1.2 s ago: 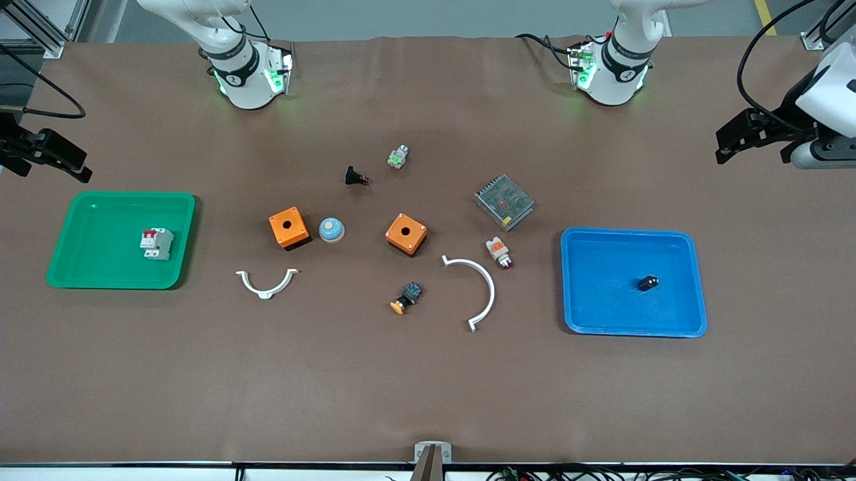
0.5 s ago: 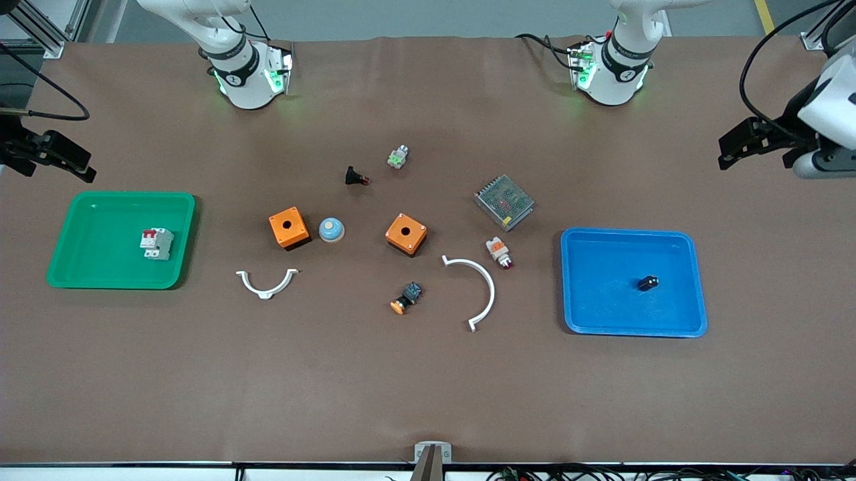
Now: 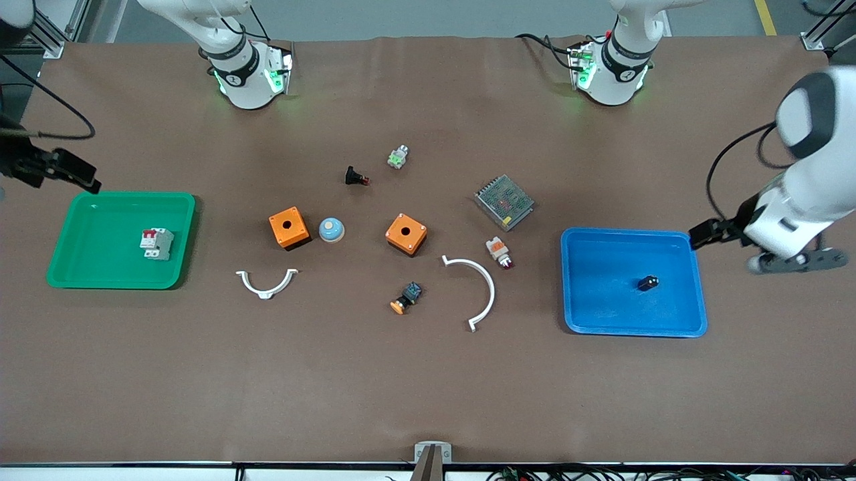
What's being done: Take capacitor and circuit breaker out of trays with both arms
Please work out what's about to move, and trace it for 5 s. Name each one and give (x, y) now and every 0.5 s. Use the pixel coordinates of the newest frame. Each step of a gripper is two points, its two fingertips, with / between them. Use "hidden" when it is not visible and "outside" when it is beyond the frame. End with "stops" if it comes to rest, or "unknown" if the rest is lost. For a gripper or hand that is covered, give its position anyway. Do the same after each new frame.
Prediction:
white and red circuit breaker: (156, 243) (156, 243) (156, 243) (156, 243) (156, 243) (173, 247) (230, 254) (290, 266) (311, 273) stops
small black capacitor: (647, 283) (647, 283) (647, 283) (647, 283) (647, 283) (603, 284) (526, 276) hidden hidden hidden (460, 285)
robot's left gripper: (697, 242)/(744, 239) (649, 278)/(683, 275) (640, 283)/(668, 281) (639, 286)/(660, 284) (642, 288)/(654, 287) (611, 296)/(624, 297) (517, 283)/(531, 283) (462, 276)/(475, 274) (453, 285)/(466, 283) (451, 298)/(480, 293) (563, 301)/(610, 289)
robot's right gripper: (42, 181)/(96, 187) (90, 233)/(131, 237) (110, 249)/(144, 251) (136, 244)/(166, 245) (149, 244)/(162, 244) (154, 247)/(168, 248) (227, 252)/(241, 256) (285, 267)/(298, 273) (306, 271)/(319, 277) (278, 269)/(308, 284) (195, 253)/(234, 266)

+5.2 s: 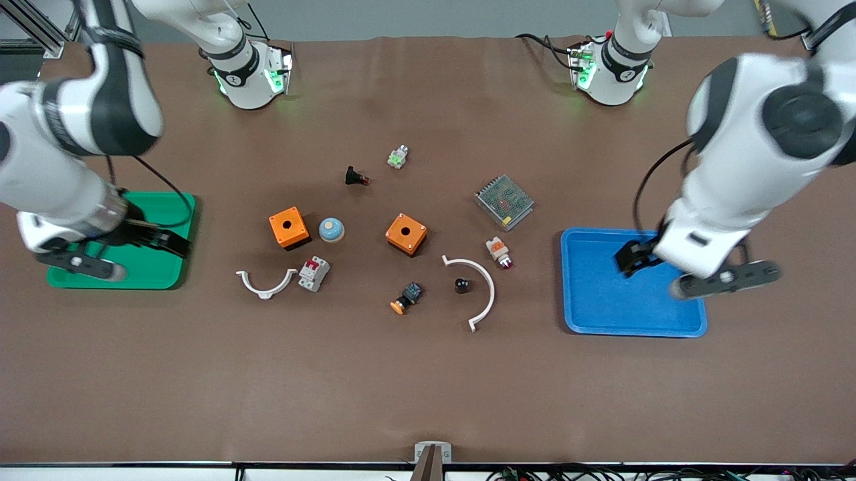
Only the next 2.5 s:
robot's left gripper: (627, 273)/(679, 263) (719, 196)/(776, 192) (704, 167)/(759, 164) (690, 161)/(746, 160) (700, 155)/(758, 153) (692, 149)/(748, 148)
robot's right gripper: (141, 242)/(183, 253) (80, 206)/(126, 213) (52, 183)/(102, 191) (51, 183)/(101, 191) (38, 182)/(89, 191) (35, 185)/(87, 192)

